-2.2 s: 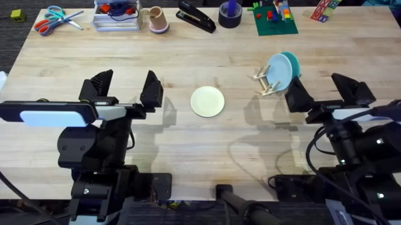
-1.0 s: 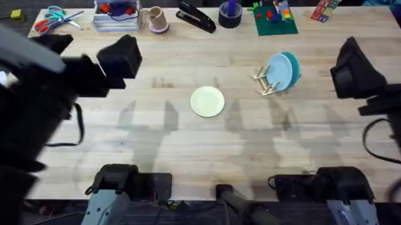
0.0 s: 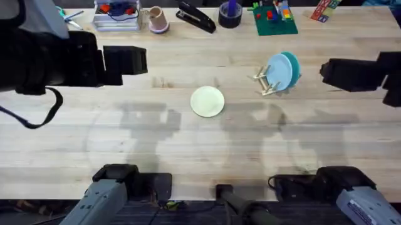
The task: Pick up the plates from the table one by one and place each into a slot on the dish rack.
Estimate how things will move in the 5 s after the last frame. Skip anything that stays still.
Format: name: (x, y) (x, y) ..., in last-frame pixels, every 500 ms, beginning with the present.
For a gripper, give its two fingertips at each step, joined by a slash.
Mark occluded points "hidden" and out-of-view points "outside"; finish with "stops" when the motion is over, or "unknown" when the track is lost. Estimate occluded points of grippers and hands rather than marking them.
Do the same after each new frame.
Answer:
robot's left gripper: (89, 60)/(135, 60) (132, 60)/(132, 60) (180, 74)/(181, 74) (191, 85)/(191, 85) (195, 92)/(195, 92) (196, 98)/(196, 98) stops
robot's right gripper: (327, 67)/(370, 67) (326, 68)/(369, 67) (326, 68)/(369, 67) (326, 68)/(369, 67) (326, 68)/(369, 67) (326, 68)/(369, 67) (326, 68)/(369, 67) (326, 68)/(369, 67) (324, 67)/(363, 73) (318, 75)/(348, 92) (293, 88)/(321, 102)

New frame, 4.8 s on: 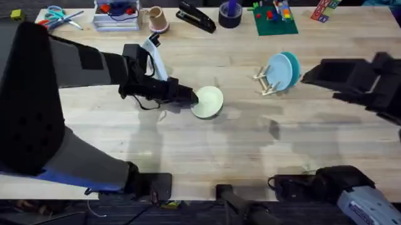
cream plate: (207, 102) (207, 102) (207, 102) (207, 102) (206, 102) (206, 101) (206, 99) (215, 95) (241, 84) (277, 61) (316, 41)
robot's left gripper: (196, 99)/(196, 99) (196, 99)/(196, 99) (196, 99)/(196, 99) (196, 99)/(196, 99) (196, 99)/(196, 99) (196, 99)/(196, 99) (196, 97)/(196, 97) (189, 95)/(189, 95) (177, 74)/(177, 74) (162, 57)/(162, 57) (146, 57)/(177, 60)
robot's right gripper: (308, 79)/(337, 94) (274, 90)/(300, 101) (235, 99)/(261, 107) (203, 102)/(228, 108) (201, 103)/(223, 110) (205, 100)/(216, 104) (208, 98)/(208, 98) (212, 90)/(212, 90) (244, 85)/(244, 85) (280, 58)/(280, 58) (324, 39)/(324, 39)

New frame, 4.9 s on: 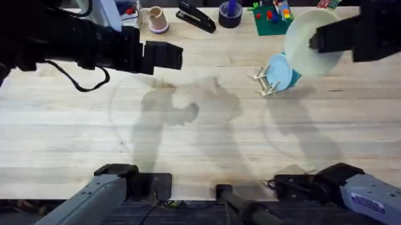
cream plate: (314, 43) (325, 36) (325, 33) (342, 28) (348, 24) (323, 37) (302, 47) (296, 45) (284, 48) (283, 53) (282, 58)
robot's right gripper: (317, 42)/(317, 42) (327, 34)/(327, 34) (326, 31)/(327, 31) (344, 27)/(344, 27) (349, 23)/(350, 23) (316, 36)/(316, 36) (303, 47)/(304, 47) (297, 43)/(298, 43) (287, 47)/(287, 47) (284, 55)/(284, 55) (285, 52)/(286, 52)

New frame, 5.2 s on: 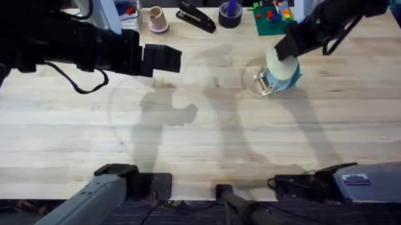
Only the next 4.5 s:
cream plate: (282, 61) (280, 64) (277, 68) (276, 71) (276, 71) (275, 75) (275, 79) stops
robot's right gripper: (284, 57)/(284, 57) (282, 59)/(282, 59) (277, 64)/(278, 64) (277, 68)/(278, 68) (277, 70)/(277, 70) (276, 73)/(278, 72) (275, 74)/(278, 73) (281, 65)/(284, 63) (283, 56)/(286, 55) (281, 63)/(314, 51)

